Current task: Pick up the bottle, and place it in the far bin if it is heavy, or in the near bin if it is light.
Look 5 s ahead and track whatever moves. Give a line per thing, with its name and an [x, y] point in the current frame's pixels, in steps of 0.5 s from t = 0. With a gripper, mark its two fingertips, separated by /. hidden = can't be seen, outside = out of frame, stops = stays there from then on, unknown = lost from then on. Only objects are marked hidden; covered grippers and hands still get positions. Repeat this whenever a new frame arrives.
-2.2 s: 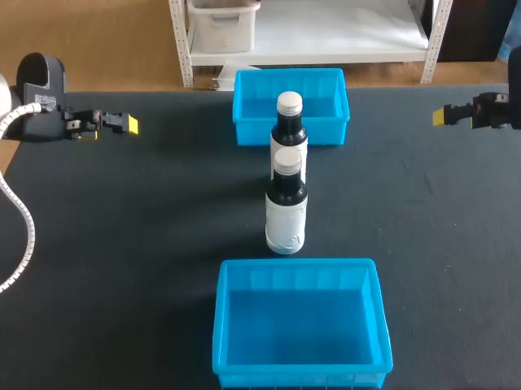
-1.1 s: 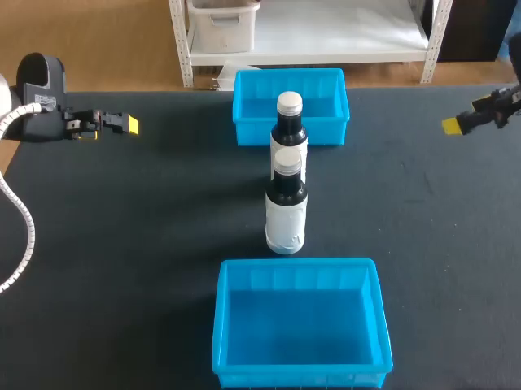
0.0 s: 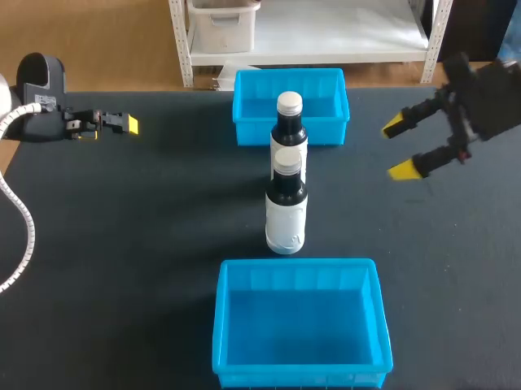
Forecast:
dark bottle with white label and cap: [286, 203] [286, 203] [286, 203] [286, 203] [285, 204] [285, 206] [289, 202] [296, 194] [311, 182] [346, 165] [384, 152]
robot's right gripper: [392, 173]/[385, 136] [335, 198]/[334, 158] [305, 199]/[302, 162] [286, 205]/[286, 168] [285, 209]/[284, 172] [284, 205]/[284, 172] [283, 193]/[284, 175] [290, 181]/[291, 165] [308, 167]/[310, 150] [345, 147]/[349, 130] [386, 131]/[391, 115]

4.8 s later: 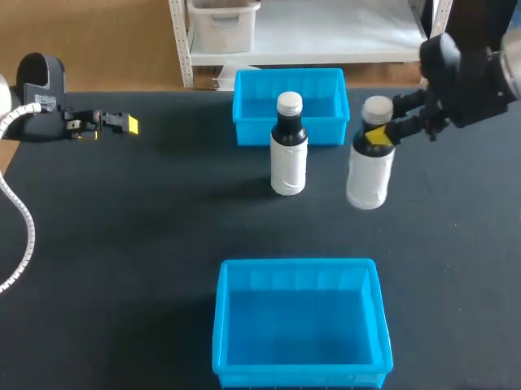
dark bottle with white label and cap: [371, 155] [403, 146] [403, 163] [377, 198] [332, 250] [300, 272] [268, 295] [266, 293] [264, 291] stops
robot's right gripper: [371, 137]/[376, 121] [404, 126]/[408, 109] [417, 145]/[408, 124] [395, 174]/[380, 151] [340, 236]/[319, 213] [291, 272]/[270, 250] [275, 277]/[256, 257] [270, 273]/[252, 253] [264, 274]/[247, 255] [274, 283]/[245, 248] [313, 233]/[292, 195]

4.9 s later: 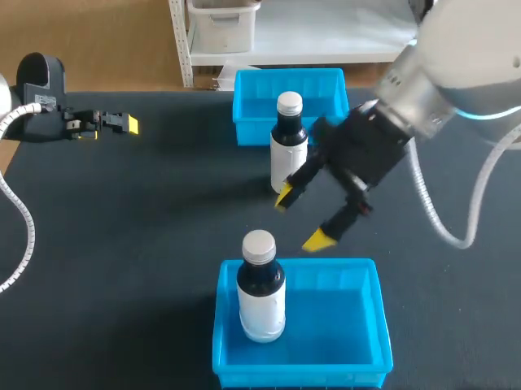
dark bottle with white label and cap: [289, 145] [289, 145] [289, 145] [289, 145] [289, 146] [289, 147] [290, 150] [302, 137] [334, 125] [373, 122] [401, 123]
robot's right gripper: [303, 249]/[278, 210] [340, 168]/[335, 133] [325, 143]/[324, 112] [299, 134]/[298, 106] [286, 138]/[285, 111] [285, 140]/[283, 114] [284, 133]/[284, 120] [294, 120]/[294, 106] [329, 105]/[331, 91] [368, 105]/[367, 89] [408, 105]/[399, 88]

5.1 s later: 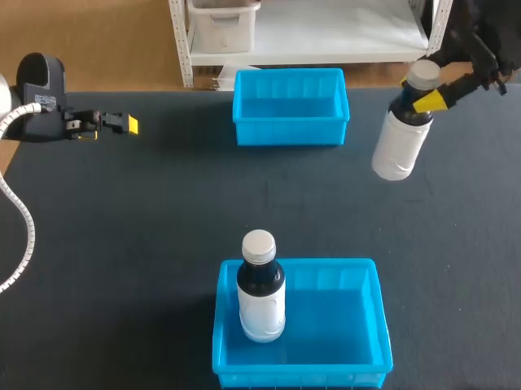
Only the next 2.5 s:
dark bottle with white label and cap: [406, 123] [397, 159] [387, 202] [373, 236] [356, 259] [340, 281]
robot's right gripper: [413, 107]/[402, 88] [412, 141]/[391, 123] [404, 186]/[376, 169] [388, 225]/[357, 208] [364, 266]/[335, 249] [347, 274]/[320, 258]

